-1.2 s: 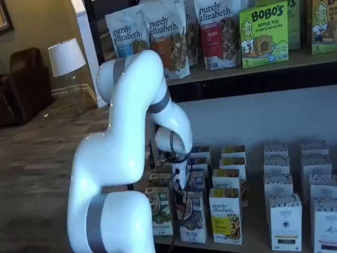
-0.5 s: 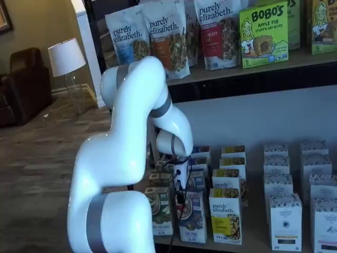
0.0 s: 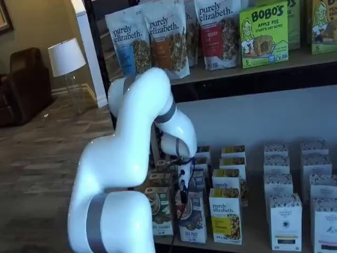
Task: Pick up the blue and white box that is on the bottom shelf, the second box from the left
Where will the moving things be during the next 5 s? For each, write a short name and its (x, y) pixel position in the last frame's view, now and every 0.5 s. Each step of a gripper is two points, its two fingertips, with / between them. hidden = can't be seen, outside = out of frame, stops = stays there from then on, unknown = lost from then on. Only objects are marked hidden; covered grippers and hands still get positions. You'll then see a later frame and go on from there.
blue and white cereal box: (192, 216) (192, 216) (192, 216) (192, 216) (192, 216) (192, 216) (192, 216) (189, 217) (186, 219) (183, 220) (178, 222)
gripper: (184, 200)/(188, 185) (186, 201)/(190, 187) (188, 204)/(191, 190) (188, 208)/(191, 194) (188, 209)/(192, 196) (188, 209)/(191, 198) (188, 209)/(191, 200) (188, 209)/(190, 201) (185, 211)/(187, 203) (179, 214)/(182, 205) (173, 213)/(176, 204)

